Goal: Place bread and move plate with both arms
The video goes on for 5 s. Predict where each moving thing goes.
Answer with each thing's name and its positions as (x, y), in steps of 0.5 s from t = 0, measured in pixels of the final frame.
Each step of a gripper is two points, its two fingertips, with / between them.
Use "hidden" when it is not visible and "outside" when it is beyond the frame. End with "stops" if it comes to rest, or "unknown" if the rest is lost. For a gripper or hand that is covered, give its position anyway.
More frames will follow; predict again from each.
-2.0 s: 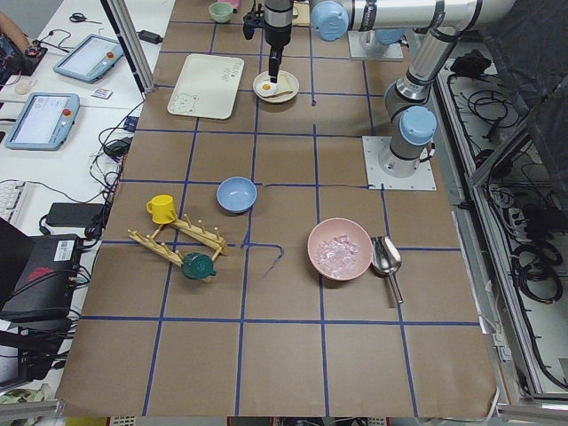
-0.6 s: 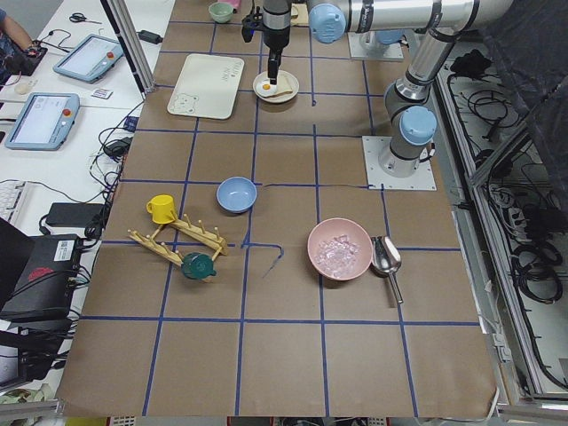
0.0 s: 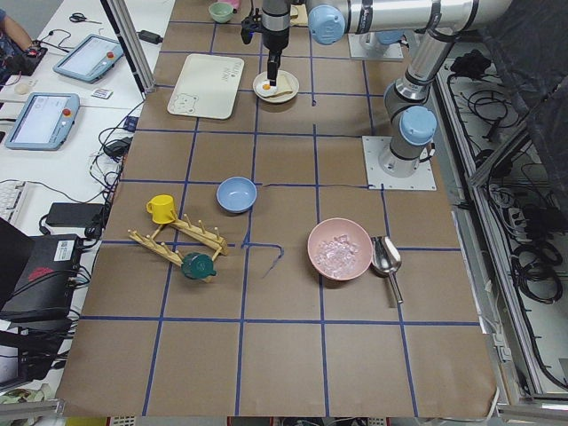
robot's right gripper: outside outside outside (273, 2)/outside (282, 13)/(279, 4) (289, 18)/(286, 10) (289, 19)/(286, 12) (288, 20)/(285, 14) (287, 17)/(287, 15) (285, 12)/(285, 12) outside

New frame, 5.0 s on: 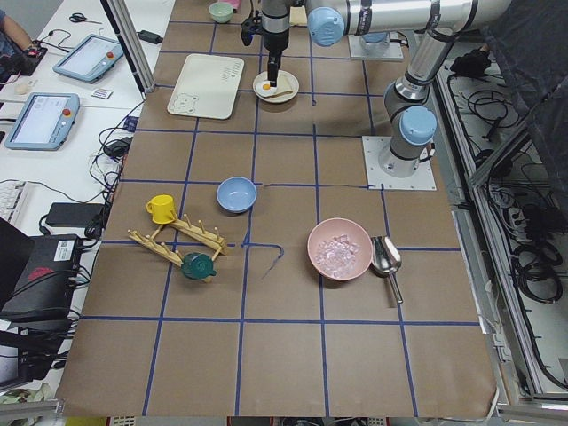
plain bread slice: hidden hidden hidden (270, 58) (275, 68) (275, 75) (273, 80) stops
robot's left gripper: (274, 87)/(277, 68) (274, 87)/(277, 68) (274, 87)/(278, 68) (275, 87)/(278, 68) (275, 87)/(278, 69) (274, 87)/(278, 69) (274, 88)/(277, 69) (275, 92)/(277, 73) (275, 94)/(277, 76) (277, 102)/(279, 83) (276, 110)/(275, 92)
robot's right gripper: outside (256, 1)/(256, 1) (257, 31)/(257, 31) (274, 59)/(274, 59) (279, 68)/(279, 68) (278, 73)/(278, 73) (273, 78)/(274, 70) (269, 43)/(269, 30) (268, 10)/outside outside outside

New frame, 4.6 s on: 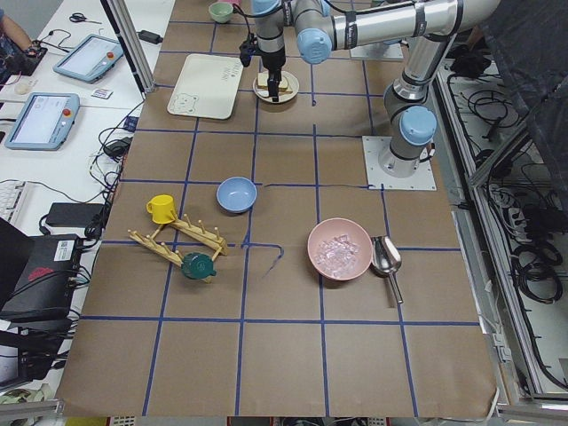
round cream plate: (276, 86) (276, 86) (276, 86) (276, 86) (276, 86) (276, 86) (275, 86) (269, 85) (258, 82) (243, 80) (226, 81)
robot's left gripper: (277, 104)/(279, 86) (276, 113)/(273, 95) (275, 114)/(269, 98) (277, 110)/(272, 96) (280, 108)/(275, 96) (283, 107)/(279, 98) (281, 101)/(280, 100) (274, 100)/(274, 99) (262, 98)/(262, 97) (235, 96)/(235, 95) (217, 97)/(217, 96)

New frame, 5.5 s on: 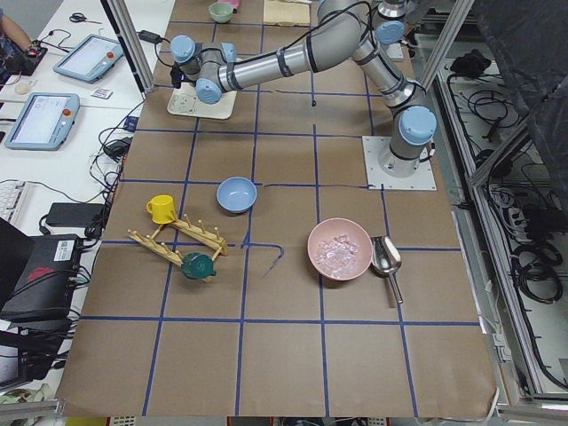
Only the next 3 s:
robot's left gripper: (209, 98)/(209, 97) (209, 101)/(209, 95) (200, 103)/(201, 84) (206, 99)/(207, 82) (236, 87)/(235, 70) (258, 85)/(252, 69) (273, 83)/(269, 67)

